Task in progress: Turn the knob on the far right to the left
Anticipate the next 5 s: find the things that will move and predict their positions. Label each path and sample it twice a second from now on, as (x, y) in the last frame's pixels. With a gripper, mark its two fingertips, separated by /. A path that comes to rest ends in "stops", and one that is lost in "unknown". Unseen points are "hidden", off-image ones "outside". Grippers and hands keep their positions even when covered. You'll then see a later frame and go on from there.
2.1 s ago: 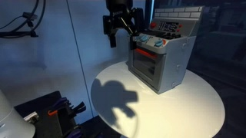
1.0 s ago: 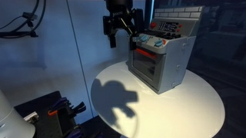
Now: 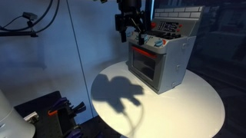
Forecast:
gripper: (141, 45)/(125, 43) (150, 45)/(136, 42) (156, 46)/(143, 42) (157, 45)/(145, 41) (156, 46)/(144, 41) (157, 45)/(146, 40) (156, 45)/(147, 38) (156, 43)/(147, 35) (156, 43)/(148, 34) (156, 43)/(149, 33) (156, 43)/(149, 32)

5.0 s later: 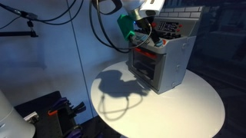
gripper: (156, 43)/(149, 32) (157, 42)/(150, 31) (158, 42)/(152, 30) (158, 42)/(152, 30) (159, 42)/(153, 30) (158, 42)/(153, 30) (158, 42)/(153, 30) (158, 42)/(154, 33) (159, 42)/(155, 35) (159, 42)/(158, 40) (159, 41)/(158, 40)

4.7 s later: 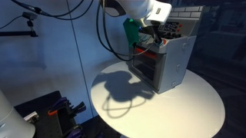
gripper: (159, 41)/(158, 40) (159, 41)/(158, 40) (159, 42)/(158, 40) (159, 42)/(158, 40) (160, 42)/(158, 41) (160, 41)/(158, 41) (163, 47)/(154, 43) (161, 51)/(147, 45) (153, 50)/(141, 44) (144, 47)/(133, 41) (132, 43)/(122, 37)

